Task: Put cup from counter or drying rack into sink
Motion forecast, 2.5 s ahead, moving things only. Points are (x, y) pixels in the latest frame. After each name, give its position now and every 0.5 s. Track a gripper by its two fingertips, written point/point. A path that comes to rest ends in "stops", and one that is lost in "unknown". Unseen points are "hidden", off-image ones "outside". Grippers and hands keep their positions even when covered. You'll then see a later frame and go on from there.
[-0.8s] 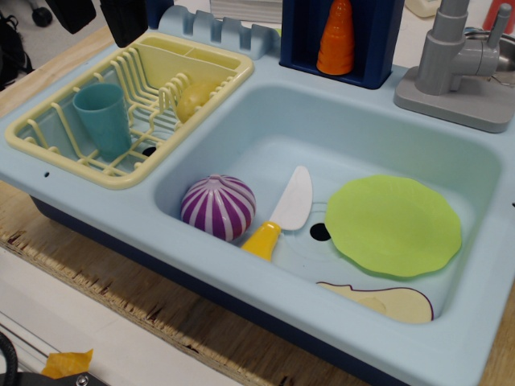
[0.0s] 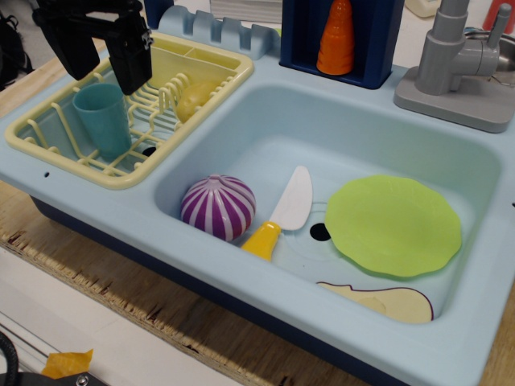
teal cup: (105, 120) (105, 123) (105, 127) (114, 94) (202, 71) (277, 127)
black robot gripper: (86, 73)/(137, 88) (95, 96)/(133, 107) (105, 119)/(129, 126) (121, 96)/(139, 101) (210, 76)/(227, 80) (275, 79)/(306, 85)

